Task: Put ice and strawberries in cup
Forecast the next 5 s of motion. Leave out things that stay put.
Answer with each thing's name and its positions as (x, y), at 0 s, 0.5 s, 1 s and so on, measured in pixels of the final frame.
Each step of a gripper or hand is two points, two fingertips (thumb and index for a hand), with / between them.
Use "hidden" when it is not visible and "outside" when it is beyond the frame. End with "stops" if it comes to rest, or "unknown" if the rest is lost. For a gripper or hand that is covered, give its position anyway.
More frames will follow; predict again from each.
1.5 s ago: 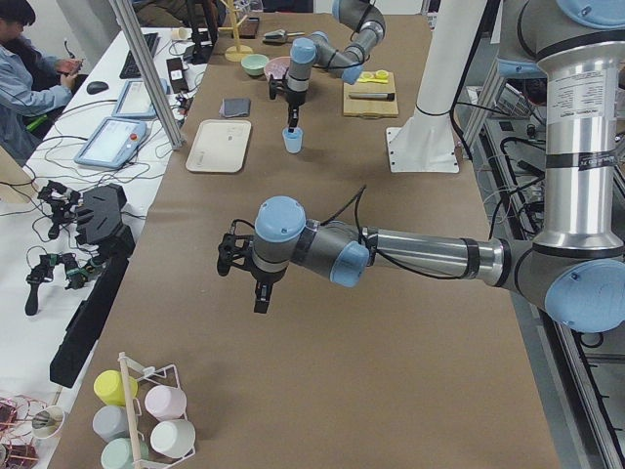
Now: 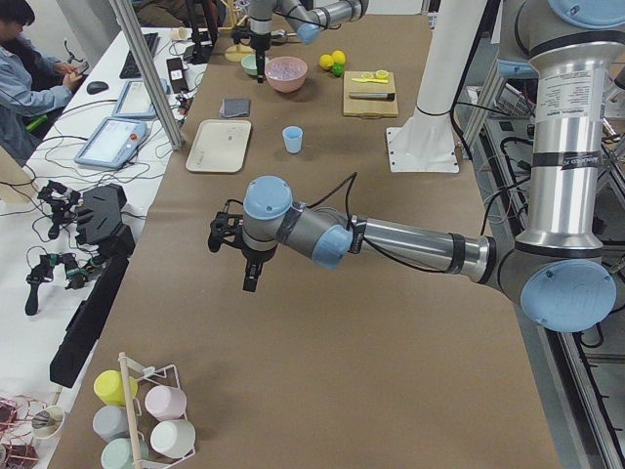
small red strawberry: hidden hidden (277, 224) (277, 224) (277, 224) (277, 224) (277, 224) (277, 224) (277, 224) (277, 224) (280, 207)
left gripper: (248, 291)/(251, 286) (242, 264)/(245, 260) (237, 237)/(240, 233) (240, 217)/(244, 216) (251, 203)/(256, 205) (256, 225)/(261, 227) (259, 234)/(264, 236) (262, 232)/(267, 234) (265, 228)/(270, 231) (267, 225)/(273, 227) (272, 206)/(278, 208)
human hand on the left: (72, 65)/(77, 69) (73, 64)/(79, 67) (75, 62)/(80, 65) (73, 64)/(79, 67) (70, 67)/(74, 72) (63, 73)/(64, 80) (59, 77)/(59, 86) stops

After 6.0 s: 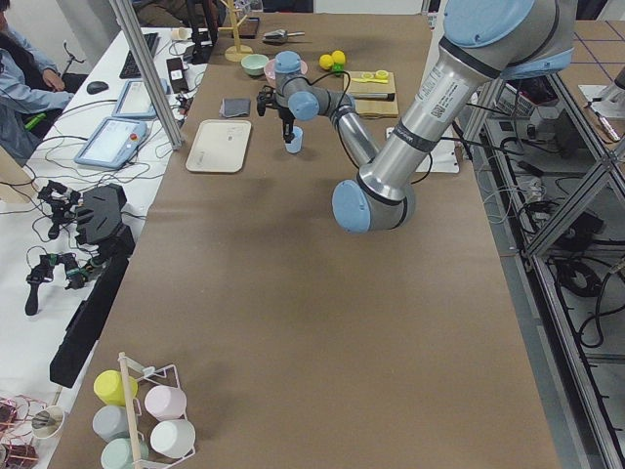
small red strawberry: (288, 141) (289, 129) (290, 122) hidden hidden hidden hidden hidden hidden hidden hidden
left gripper: (286, 142)/(290, 142) (288, 130)/(291, 130) (290, 125)/(293, 125) (292, 130)/(295, 130) (294, 134)/(297, 134) (279, 153)/(283, 154) (254, 179)/(259, 182) (230, 206)/(236, 209) (206, 298)/(215, 301) (202, 311)/(210, 314) (201, 309)/(209, 312)

